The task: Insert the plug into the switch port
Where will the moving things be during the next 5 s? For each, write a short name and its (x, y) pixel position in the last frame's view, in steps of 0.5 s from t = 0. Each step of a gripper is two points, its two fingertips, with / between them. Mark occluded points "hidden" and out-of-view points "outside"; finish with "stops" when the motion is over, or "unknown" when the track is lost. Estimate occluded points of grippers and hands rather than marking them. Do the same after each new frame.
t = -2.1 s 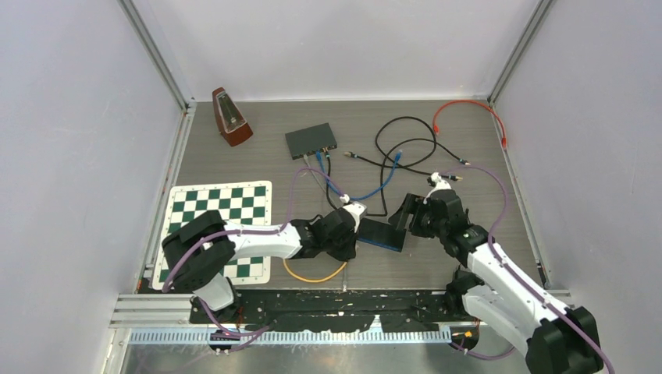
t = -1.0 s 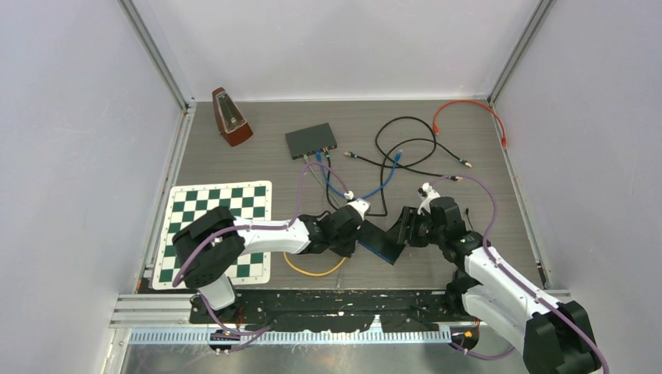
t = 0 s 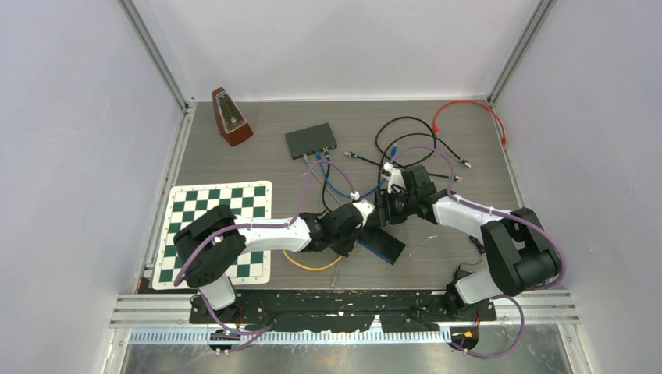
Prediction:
yellow ethernet cable: (316, 253) (316, 252) (316, 252) (316, 252) (316, 251) (316, 249) (316, 246) (316, 244) stops
robot's right gripper: (368, 223)/(377, 222) (367, 224)/(374, 223) (367, 225)/(374, 225) (366, 224)/(373, 224) (366, 226)/(372, 225) (366, 226)/(371, 226) (364, 227)/(369, 227) (363, 226)/(367, 226) (362, 225)/(366, 225) (359, 223)/(363, 223) (358, 221)/(362, 221)

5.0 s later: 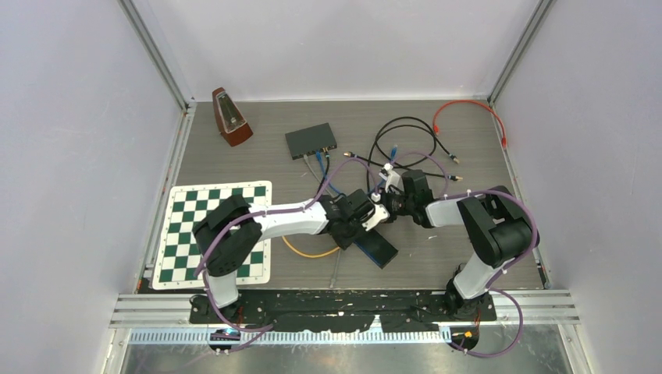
yellow ethernet cable: (317, 240) (321, 234) (326, 228) (322, 232) (320, 233) (319, 233) stops
robot's left gripper: (347, 240)/(348, 242) (344, 237)/(345, 240) (355, 232)/(356, 235) (349, 221)/(356, 233) (347, 222)/(354, 235) (341, 229)/(347, 240) stops
robot's right gripper: (358, 222)/(362, 221) (359, 222)/(363, 222) (372, 216)/(377, 217) (382, 216)/(389, 218) (382, 214)/(390, 215) (373, 221)/(381, 222) (348, 227)/(356, 228) stops

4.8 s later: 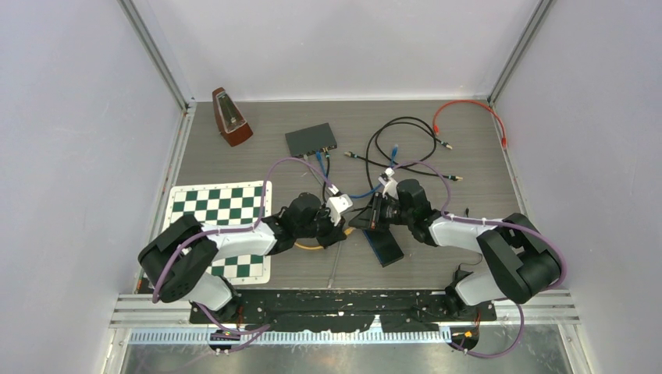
robot's right gripper: (350, 224)/(351, 224) (358, 218)/(367, 219) (386, 212)/(398, 214) (382, 221)/(391, 221) (374, 222)/(380, 223) (372, 219)/(376, 219) (371, 220)/(375, 220) stops

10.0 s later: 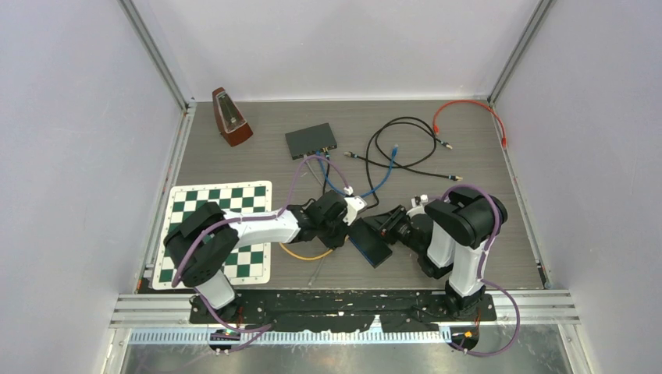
black network switch with blue edge: (369, 244) (368, 240) (372, 239) (381, 220) stops
yellow ethernet cable: (311, 241) (313, 240) (317, 233) (324, 226) stops
long black cable: (378, 163) (378, 163) (378, 163) (380, 160) (380, 160) (380, 160) (380, 160) (380, 160) (380, 160) (379, 160) (385, 151)
robot's left gripper: (341, 239)/(342, 241) (339, 237)/(341, 239) (344, 230)/(345, 232) (355, 219)/(357, 220) (348, 202)/(362, 213) (300, 179)/(324, 195) (243, 193)/(276, 207) (241, 193)/(273, 208) stops
robot's right gripper: (363, 219)/(365, 223) (359, 214)/(363, 218) (360, 216)/(375, 222) (377, 217)/(396, 222) (395, 192)/(418, 199) (404, 158)/(425, 166) (429, 142)/(444, 153) (439, 131)/(446, 147) (436, 126)/(439, 142) (437, 124)/(438, 128) (452, 85)/(452, 85)

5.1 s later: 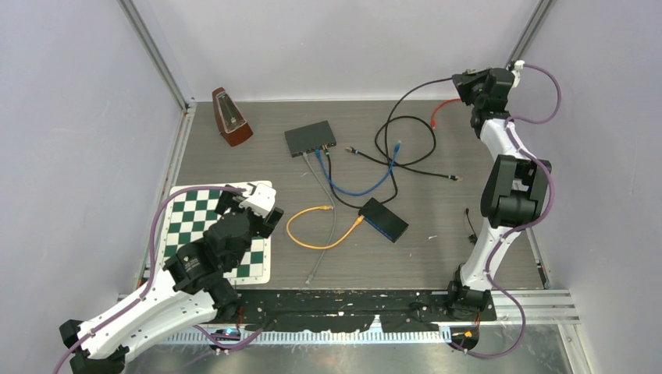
long black cable: (386, 150) (380, 156) (389, 166) stops
looped black cable: (403, 150) (403, 150) (403, 150) (403, 150) (403, 150) (404, 150) (416, 161) (434, 178) (444, 132) (388, 145) (372, 163)
robot's left gripper: (239, 192)/(270, 207) (238, 193)/(269, 207) (238, 193)/(268, 207) (240, 193)/(271, 209) (239, 193)/(270, 208) (237, 193)/(269, 208) (236, 192)/(268, 207) (236, 193)/(268, 208) (237, 194)/(269, 208) (259, 202)/(286, 217) (269, 196)/(296, 211)
robot's right gripper: (453, 79)/(453, 80) (421, 99)/(428, 108) (430, 123)/(446, 129) (412, 167)/(425, 160) (411, 171)/(417, 160) (410, 170)/(411, 169) (421, 176)/(421, 176) (431, 183)/(431, 183) (443, 125)/(443, 125) (369, 166)/(369, 166) (354, 209)/(354, 209)

